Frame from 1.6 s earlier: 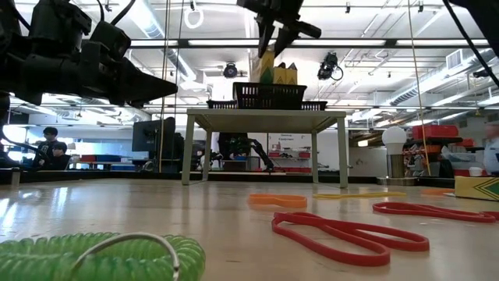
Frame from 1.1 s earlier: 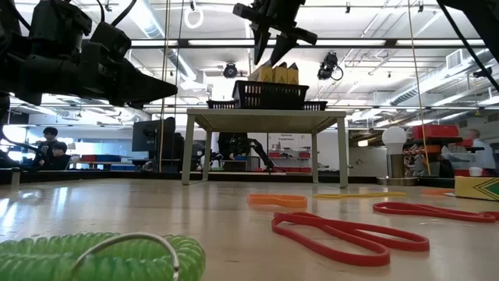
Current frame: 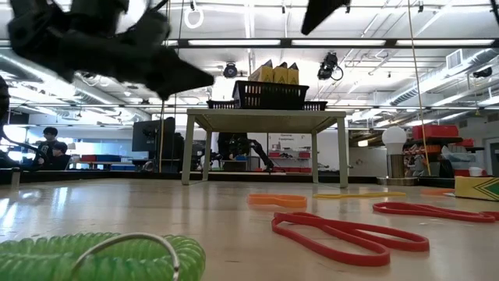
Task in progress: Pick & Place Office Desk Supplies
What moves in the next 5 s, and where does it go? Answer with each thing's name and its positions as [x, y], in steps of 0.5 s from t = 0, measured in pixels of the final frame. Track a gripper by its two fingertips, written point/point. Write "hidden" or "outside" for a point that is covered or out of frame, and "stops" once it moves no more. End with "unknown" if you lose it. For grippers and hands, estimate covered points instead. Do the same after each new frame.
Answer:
red rubber band: [433, 211] [433, 211] [433, 211] [433, 211] [433, 211] [437, 208] [417, 197] [419, 211] [416, 207] [405, 199] [355, 175]
robot's left gripper: [215, 82]/[215, 82] [247, 91]/[247, 91] [243, 96]/[243, 96] [242, 97]/[242, 97] [242, 99]/[242, 99] [249, 114]/[249, 114] [251, 119]/[248, 116] [315, 155]/[319, 160] [316, 157]/[320, 164] [314, 162]/[318, 168] [320, 152]/[322, 156]
robot's right gripper: [304, 35]/[304, 35] [327, 73]/[327, 73] [326, 72]/[326, 72] [354, 63]/[354, 64] [445, 199]/[435, 200] [426, 215]/[421, 213] [402, 175]/[401, 175] [374, 140]/[373, 141] [423, 201]/[415, 201] [412, 208]/[412, 208] [333, 143]/[333, 143]

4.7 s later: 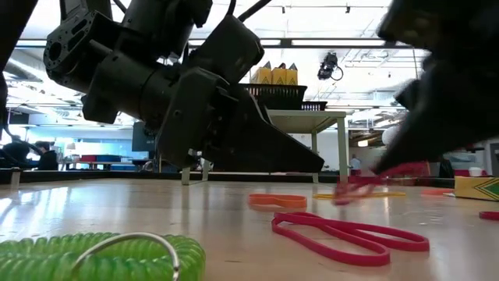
red rubber band: [380, 183] [339, 170] [320, 164] [242, 78] [211, 65] [230, 80] hidden hidden hidden hidden hidden
robot's left gripper: [315, 158]/[319, 164] [318, 157]/[320, 161] [298, 144]/[298, 144] [237, 38]/[237, 38] [214, 42]/[214, 42] [232, 73]/[232, 73] [228, 90]/[230, 89] [230, 84]/[230, 84] [227, 95]/[232, 95] [226, 85]/[232, 83] [215, 61]/[215, 61]
robot's right gripper: [378, 175]/[378, 175] [326, 134]/[326, 134] [330, 130]/[330, 131] [354, 117]/[347, 122] [346, 119]/[345, 121] [341, 121]/[341, 121] [341, 121]/[341, 121] [341, 120]/[341, 121] [340, 121]/[340, 121] [335, 122]/[334, 122] [328, 133]/[329, 133]

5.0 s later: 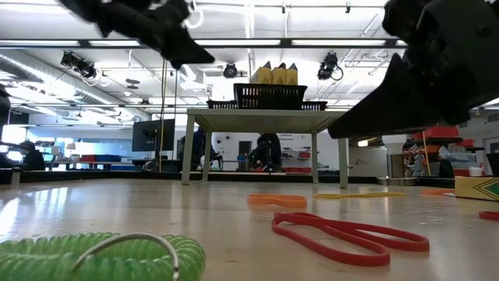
red rubber band: [351, 237] [351, 237] [356, 238] [362, 239] [314, 190] [254, 70] [229, 28] [223, 80] hidden hidden hidden
robot's left gripper: [215, 61]/[215, 61] [179, 75]/[178, 75] [248, 149]/[235, 146] [295, 217]/[285, 225] [277, 189]/[276, 189] [231, 22]/[231, 22] [218, 23]/[218, 23] [221, 73]/[221, 73] [233, 94]/[234, 93] [227, 85]/[232, 84] [213, 60]/[213, 60]
robot's right gripper: [328, 133]/[329, 133] [328, 153]/[328, 154] [342, 152]/[342, 153] [344, 152]/[344, 152] [344, 152]/[344, 152] [344, 153]/[344, 153] [336, 153]/[336, 154] [336, 154]/[336, 154] [336, 154]/[336, 154] [336, 154]/[336, 154] [330, 154]/[331, 154]

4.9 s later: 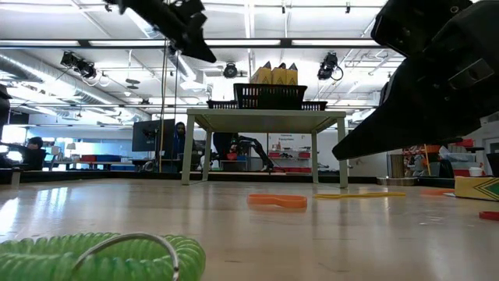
red rubber band: [491, 215] [491, 215] [491, 215] [491, 215] [491, 215] [491, 215] [492, 211] [437, 170] [345, 151] [333, 149] [321, 146]
robot's left gripper: [216, 61]/[217, 60] [196, 50]/[196, 49] [185, 57]/[185, 56] [185, 57]/[185, 57] [185, 57]/[185, 57] [185, 57]/[185, 57] [185, 58]/[185, 57] [185, 57]/[185, 57] [184, 54]/[183, 53] [233, 72]/[224, 63] [292, 98]/[287, 93]
robot's right gripper: [334, 154]/[334, 154] [304, 155]/[305, 155] [293, 155]/[293, 155] [306, 165]/[306, 165] [444, 163]/[432, 161] outside outside [410, 111]/[409, 112] [330, 75]/[330, 75] [314, 77]/[315, 78] [312, 66]/[312, 66]

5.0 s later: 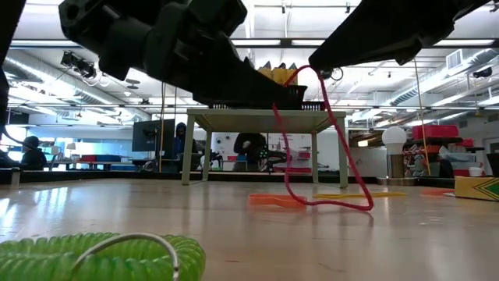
red rubber band: [321, 146] [285, 121] [236, 44] [199, 22] [223, 62] [238, 86] hidden hidden hidden hidden hidden
robot's left gripper: [292, 98]/[287, 93] [275, 62]/[275, 62] [230, 5]/[230, 5] outside [229, 48]/[229, 47] [234, 83]/[235, 83] [217, 80]/[221, 77] [206, 59]/[206, 58] [195, 71]/[194, 70] [198, 75]/[197, 74] [199, 86]/[198, 86]
robot's right gripper: [312, 66]/[312, 66] [327, 43]/[329, 49] [318, 80]/[318, 81] [255, 101]/[256, 102] [253, 101]/[254, 101] [253, 101]/[254, 101] [253, 101]/[254, 102] [260, 103]/[261, 103] [320, 95]/[320, 95] [412, 114]/[411, 115] [426, 158]/[430, 155]

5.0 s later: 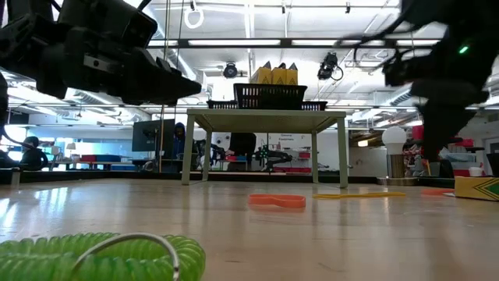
orange rubber band: [439, 191] [439, 191] [439, 191] [437, 191] [437, 191] [404, 163] [362, 127] [349, 89] [344, 68] [265, 46] [233, 53]
robot's left gripper: [199, 86]/[198, 86] [198, 92]/[197, 91] [198, 92]/[197, 91] [219, 88]/[212, 85] [245, 115]/[236, 116] [242, 118]/[233, 118] [254, 105]/[243, 102] [317, 77]/[324, 70] [335, 57]/[336, 55] [269, 33]/[269, 33] [229, 40]/[229, 40]
robot's right gripper: [426, 158]/[430, 155] [417, 186]/[425, 184] [422, 196]/[427, 194] [365, 143]/[365, 143] [434, 184]/[438, 181] [426, 195]/[426, 195] [366, 133]/[366, 133] [343, 60]/[343, 61] [340, 38]/[340, 38] [341, 51]/[333, 66] [337, 66]/[336, 67]

